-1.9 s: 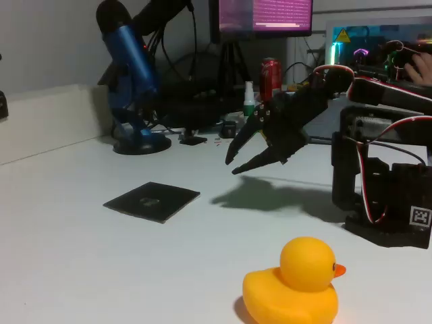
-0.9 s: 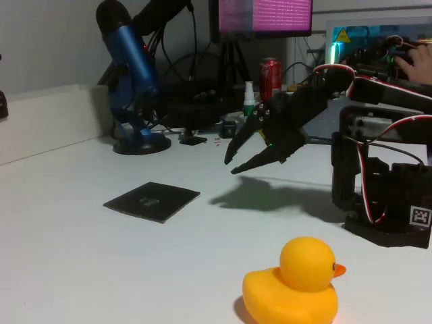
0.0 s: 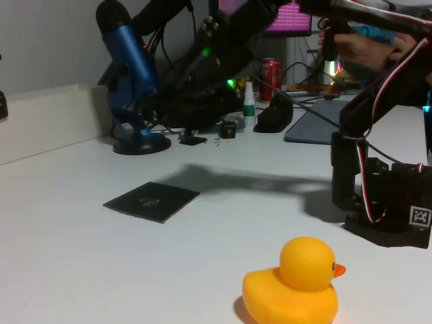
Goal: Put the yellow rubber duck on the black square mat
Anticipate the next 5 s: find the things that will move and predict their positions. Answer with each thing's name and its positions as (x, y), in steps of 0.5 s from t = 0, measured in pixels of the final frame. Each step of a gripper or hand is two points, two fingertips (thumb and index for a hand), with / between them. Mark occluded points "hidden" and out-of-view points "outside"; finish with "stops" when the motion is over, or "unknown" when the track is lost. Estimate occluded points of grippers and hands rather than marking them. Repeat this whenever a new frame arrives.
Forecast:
human hand on the left: (335, 38)/(320, 34) (326, 22)/(313, 20) (339, 24)/(328, 24) (351, 27)/(343, 27) (362, 28)/(356, 30) (369, 34)/(362, 39) (370, 36)/(364, 42) outside outside outside outside
gripper: (176, 92)/(173, 88) (152, 56)/(149, 51) (151, 54)/(148, 49) (121, 61)/(117, 55) (205, 115)/(198, 109) (271, 148)/(266, 146) (284, 151)/(278, 150) (284, 167)/(278, 167) (291, 194)/(286, 196) (290, 197)/(285, 199) (290, 209)/(285, 212)

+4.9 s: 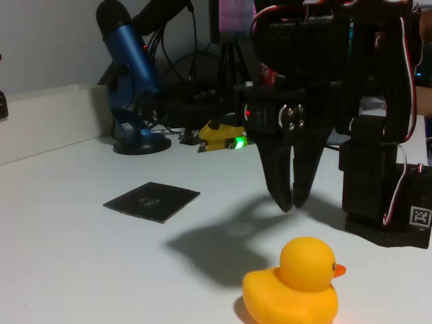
gripper: (290, 208)/(285, 210) (290, 211)/(275, 217) (323, 212)/(274, 247) (322, 218)/(273, 260) (318, 235)/(269, 286) (318, 236)/(269, 289) (320, 245)/(274, 301) (330, 247)/(289, 307) (334, 248)/(295, 309) (327, 246)/(285, 306) (328, 247)/(285, 306)

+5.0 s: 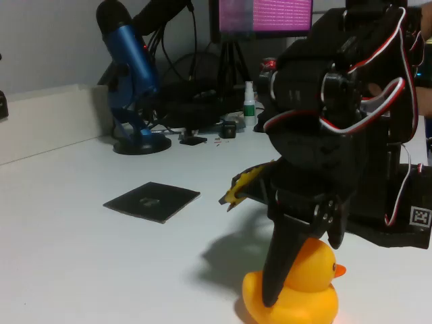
yellow rubber duck: (294, 286) (302, 282) (306, 278) (306, 276) (306, 275) (300, 274) (277, 260) (207, 213) (128, 155) (131, 130) (174, 74)
human hand on the left: outside outside outside outside outside outside outside outside (332, 32)/(325, 39) outside (331, 20)/(322, 27)
gripper: (328, 247)/(285, 306) (328, 249)/(293, 298) (326, 249)/(303, 279) (324, 249)/(307, 272) (324, 249)/(309, 269) (315, 250)/(298, 269) (295, 241)/(275, 255) (211, 197)/(181, 198) (154, 152)/(125, 145) (151, 130)/(129, 123) (188, 79)/(175, 68)

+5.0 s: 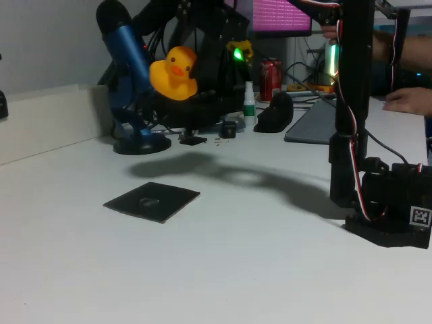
yellow rubber duck: (174, 74) (162, 84) (163, 117) (184, 161) (169, 168) (153, 175) (155, 178) (156, 181) (154, 182) stops
human hand on the left: (331, 20)/(322, 27) (326, 32)/(315, 34) (324, 50)/(313, 49) (321, 67)/(308, 65) (315, 70)/(303, 67) (309, 73)/(298, 70) (310, 74)/(298, 71) (309, 75)/(298, 70) (307, 73)/(294, 63) (314, 60)/(301, 49) (341, 34)/(324, 24)
gripper: (188, 79)/(175, 68) (178, 81)/(164, 71) (179, 119)/(163, 113) (199, 158)/(183, 157) (167, 161)/(152, 156) (166, 173)/(151, 168) (166, 173)/(151, 168) (169, 179)/(154, 174) (169, 179)/(143, 172) (160, 144)/(134, 132) (201, 91)/(173, 78)

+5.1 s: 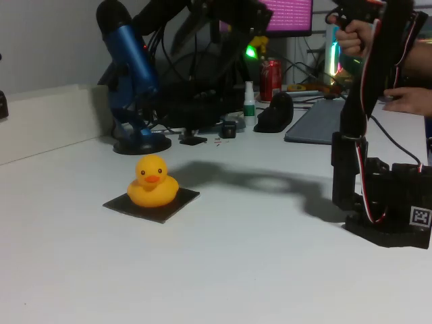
human hand on the left: (347, 28)/(329, 19) (352, 51)/(340, 43) (352, 64)/(340, 59) (353, 76)/(339, 74) (355, 84)/(341, 83) (359, 83)/(345, 84) (361, 83)/(347, 85) (363, 82)/(349, 86) (365, 82)/(350, 86) stops
gripper: (208, 83)/(180, 68) (231, 108)/(223, 103) (233, 160)/(231, 158) (243, 178)/(241, 177) (245, 182)/(244, 180) stops

